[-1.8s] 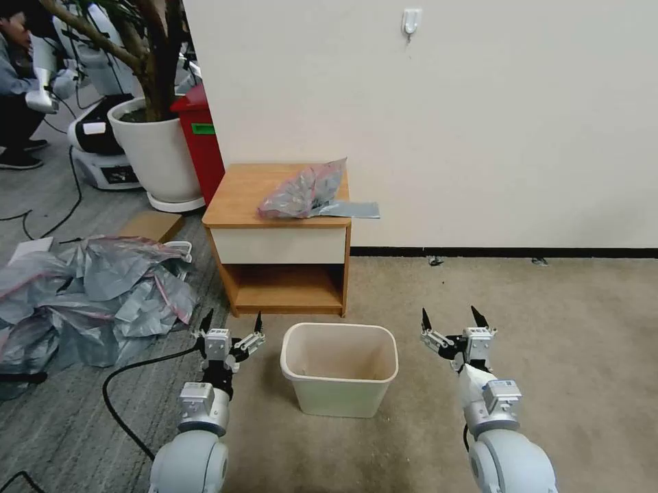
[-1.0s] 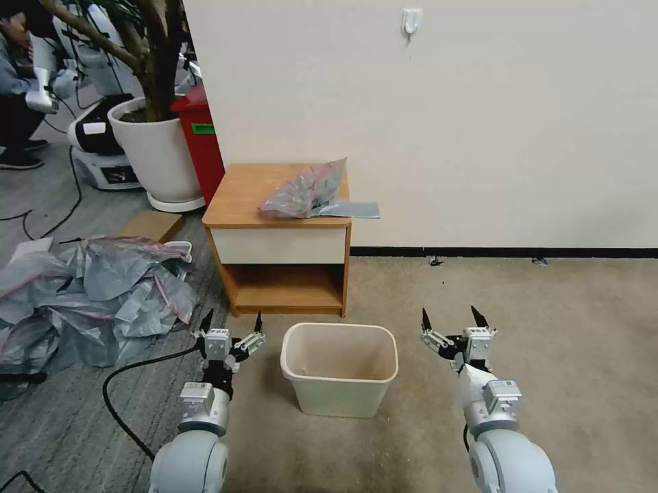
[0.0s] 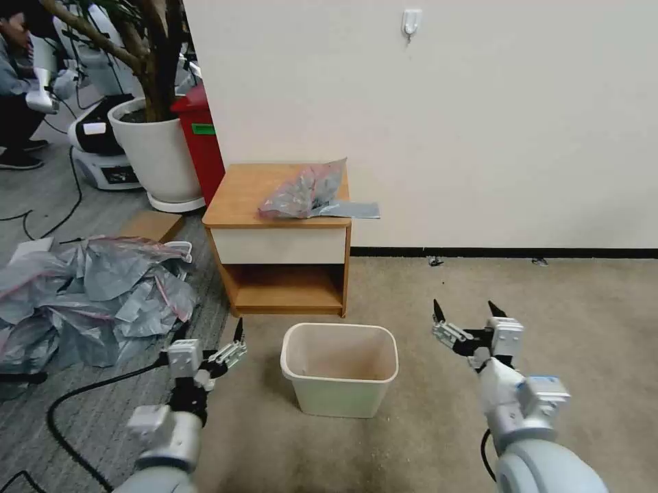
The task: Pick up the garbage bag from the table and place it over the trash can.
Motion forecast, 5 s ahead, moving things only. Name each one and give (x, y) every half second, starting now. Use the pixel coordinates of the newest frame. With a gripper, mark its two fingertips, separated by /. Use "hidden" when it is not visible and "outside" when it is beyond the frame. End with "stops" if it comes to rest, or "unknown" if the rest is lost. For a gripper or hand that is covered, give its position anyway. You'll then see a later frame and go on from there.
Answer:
gray plastic garbage bag: (311, 195) (311, 195) (311, 195) (311, 195) (311, 195) (311, 195) (311, 196) (314, 202) (317, 207) (309, 266) (302, 325)
robot's left gripper: (188, 323)/(241, 320) (188, 321)/(241, 320) (188, 330)/(240, 327) (180, 334)/(232, 331) (162, 338)/(215, 334) (150, 338)/(205, 333) (146, 341)/(202, 335) (145, 343)/(200, 337) (153, 344)/(206, 339) (166, 341)/(217, 337) (178, 344)/(227, 340)
robot's right gripper: (492, 302)/(437, 300) (492, 286)/(438, 282) (439, 277)/(408, 258) (380, 244)/(373, 211) (365, 231)/(358, 199) (362, 224)/(356, 195) (360, 214)/(356, 197) (358, 205)/(358, 205) (366, 221)/(366, 221) (351, 288)/(351, 288) (346, 335)/(346, 335)

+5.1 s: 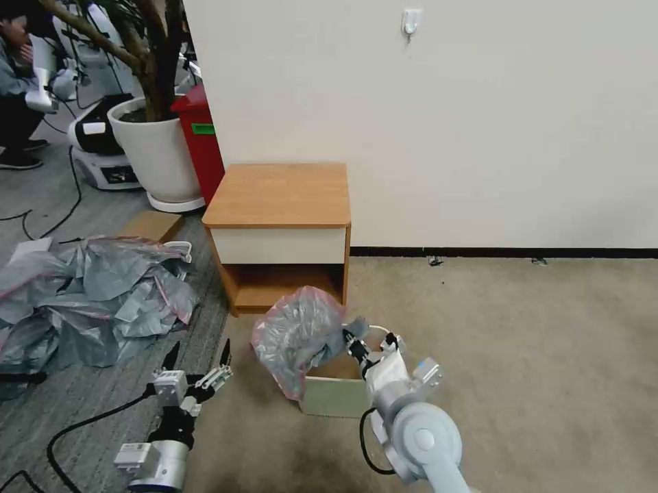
gray plastic garbage bag: (300, 337) (288, 337) (265, 333) (263, 342) (263, 346) (265, 346) (269, 342) (274, 342) (279, 341) (286, 339) (290, 337)
robot's left gripper: (180, 345)/(228, 341) (183, 349)/(231, 346) (185, 353)/(233, 350) (179, 351)/(228, 347) (172, 346)/(221, 344) (176, 344)/(224, 342) (178, 342)/(227, 341) (185, 342)/(232, 341) (191, 344)/(238, 344) (196, 346)/(242, 347) (198, 343)/(244, 344)
robot's right gripper: (346, 333)/(346, 333) (326, 323)/(326, 323) (282, 292)/(282, 292) (284, 309)/(284, 309) (297, 323)/(296, 323) (326, 333)/(326, 333) (330, 341)/(330, 341) (336, 347)/(322, 342) (360, 349)/(324, 339) (380, 348)/(339, 339) (405, 337)/(363, 328)

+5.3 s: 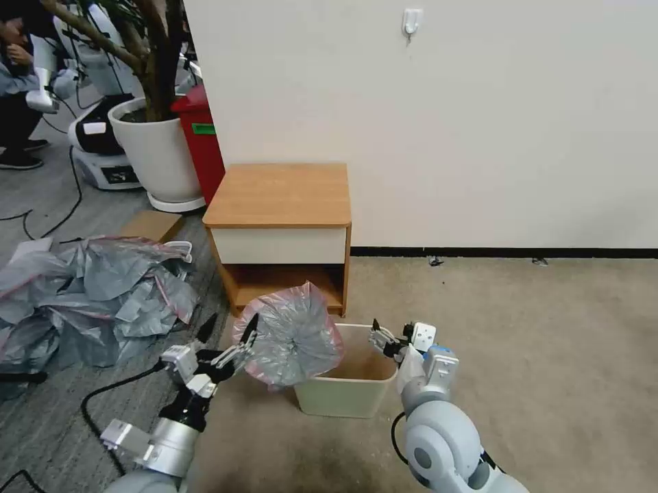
gray plastic garbage bag: (291, 337) (291, 337) (288, 338) (289, 338) (289, 339) (290, 339) (301, 339) (303, 340) (305, 339) (304, 343) (303, 346)
robot's left gripper: (217, 317)/(257, 317) (249, 340)/(285, 329) (254, 346)/(291, 337) (251, 353)/(281, 348) (255, 352)/(286, 349) (260, 349)/(292, 348) (270, 350)/(301, 349) (282, 356)/(307, 354) (290, 360)/(309, 357) (294, 366)/(297, 366) (292, 365)/(294, 364)
robot's right gripper: (418, 331)/(375, 321) (432, 336)/(389, 323) (437, 341)/(394, 327) (437, 343)/(395, 329) (440, 346)/(398, 331) (443, 346)/(401, 331) (446, 348)/(404, 332) (446, 349)/(407, 334) (446, 350)/(408, 336) (447, 351)/(409, 336) (446, 345)/(407, 331)

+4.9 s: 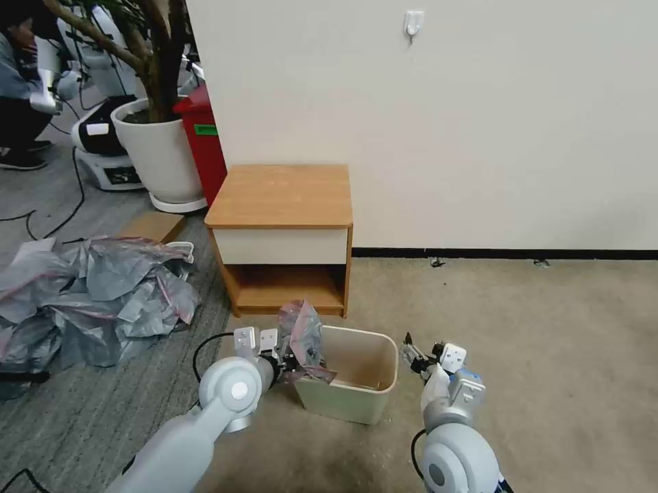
gray plastic garbage bag: (303, 345) (294, 336) (283, 329) (277, 337) (269, 340) (268, 339) (269, 339) (269, 340) (279, 339) (291, 334) (295, 327)
cream plastic trash can: (340, 373) (329, 357) (317, 345) (308, 355) (300, 359) (300, 359) (300, 360) (299, 360) (299, 361) (297, 352) (292, 338)
robot's left gripper: (292, 365)/(294, 365) (277, 344)/(279, 344) (271, 329)/(273, 329) (262, 335)/(264, 335) (253, 337)/(254, 337) (254, 337)/(255, 337) (254, 337)/(256, 337) (253, 339)/(255, 339) (255, 341)/(257, 341) (251, 334)/(253, 334) (241, 319)/(243, 319)
robot's right gripper: (447, 348)/(408, 334) (438, 324)/(399, 313) (370, 328)/(335, 315) (314, 334)/(275, 319) (291, 336)/(250, 323) (289, 331)/(257, 323) (280, 328)/(271, 326) (283, 326)/(282, 326) (304, 308)/(304, 308) (334, 306)/(333, 306) (356, 314)/(356, 314)

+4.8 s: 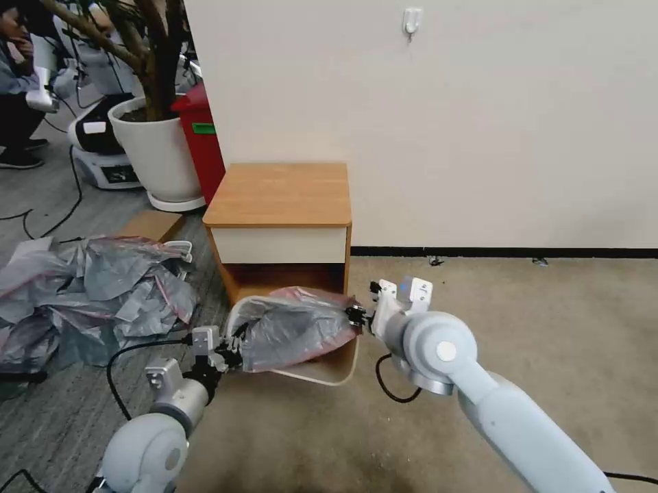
gray plastic garbage bag: (295, 329) (294, 325) (292, 322) (291, 318) (301, 318) (301, 314) (297, 307) (294, 300) (294, 295) (297, 296) (301, 300)
cream plastic trash can: (293, 340) (291, 336) (288, 332) (286, 328) (290, 321) (293, 319) (288, 311) (283, 303) (284, 300) (287, 301) (292, 305)
robot's left gripper: (244, 325)/(246, 325) (241, 316)/(243, 316) (238, 315)/(239, 315) (237, 314)/(239, 313) (240, 308)/(241, 307) (250, 313)/(252, 313) (240, 314)/(242, 314) (238, 310)/(239, 309) (240, 306)/(241, 306) (245, 310)/(246, 309) (253, 320)/(254, 319)
robot's right gripper: (347, 310)/(346, 310) (362, 320)/(362, 320) (367, 331)/(366, 331) (374, 327)/(364, 326) (408, 312)/(375, 312) (405, 325)/(366, 325) (404, 305)/(363, 305) (387, 314)/(351, 297) (346, 320)/(319, 292) (339, 315)/(314, 287) (335, 312)/(314, 288)

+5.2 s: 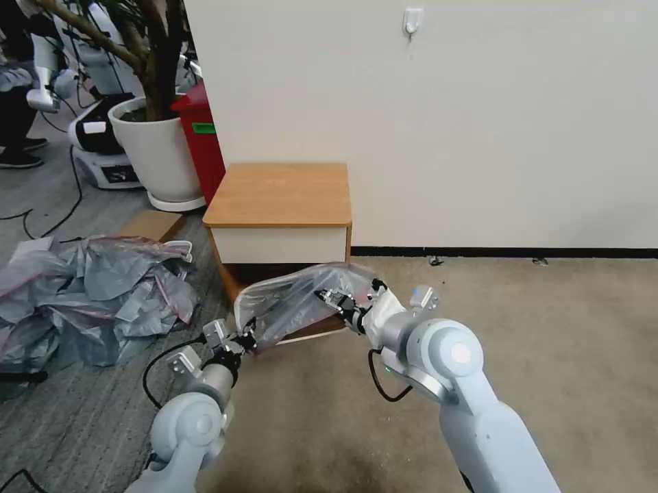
gray plastic garbage bag: (302, 301) (304, 300) (303, 297) (301, 291) (303, 295) (306, 303) (304, 306) (295, 302) (281, 314) (282, 321) (286, 324)
cream plastic trash can: (294, 307) (296, 306) (292, 302) (289, 294) (291, 298) (296, 304) (295, 306) (286, 302) (270, 312) (272, 319) (276, 320)
robot's left gripper: (253, 320)/(255, 320) (256, 321)/(257, 321) (255, 319)/(256, 318) (250, 314)/(252, 313) (250, 314)/(251, 313) (257, 326)/(258, 325) (257, 334)/(258, 333) (245, 321)/(246, 320) (227, 323)/(228, 323) (228, 328)/(229, 328) (231, 328)/(233, 328)
robot's right gripper: (332, 310)/(317, 293) (326, 303)/(326, 302) (326, 300)/(325, 300) (336, 301)/(336, 301) (344, 313)/(344, 312) (349, 319)/(349, 319) (358, 322)/(356, 321) (381, 329)/(357, 324) (384, 305)/(354, 305) (357, 317)/(340, 322) (353, 317)/(339, 322)

